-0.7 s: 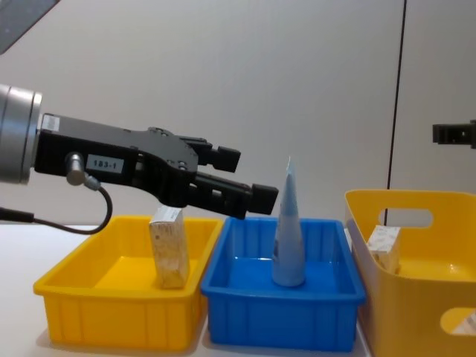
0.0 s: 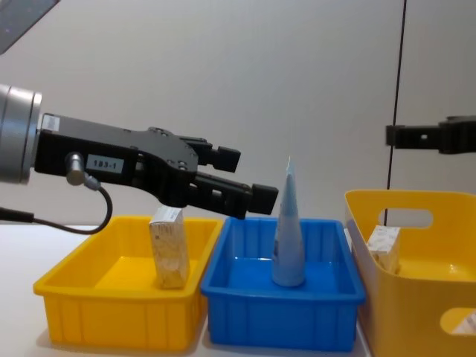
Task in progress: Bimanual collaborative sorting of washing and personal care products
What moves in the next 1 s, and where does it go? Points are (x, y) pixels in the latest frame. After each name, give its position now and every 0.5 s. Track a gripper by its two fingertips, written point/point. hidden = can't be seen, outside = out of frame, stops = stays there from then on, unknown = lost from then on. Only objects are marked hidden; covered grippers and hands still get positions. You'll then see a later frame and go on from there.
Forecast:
right gripper: (387, 135)/(440, 129) (343, 155)/(401, 140) (326, 164)/(385, 147)

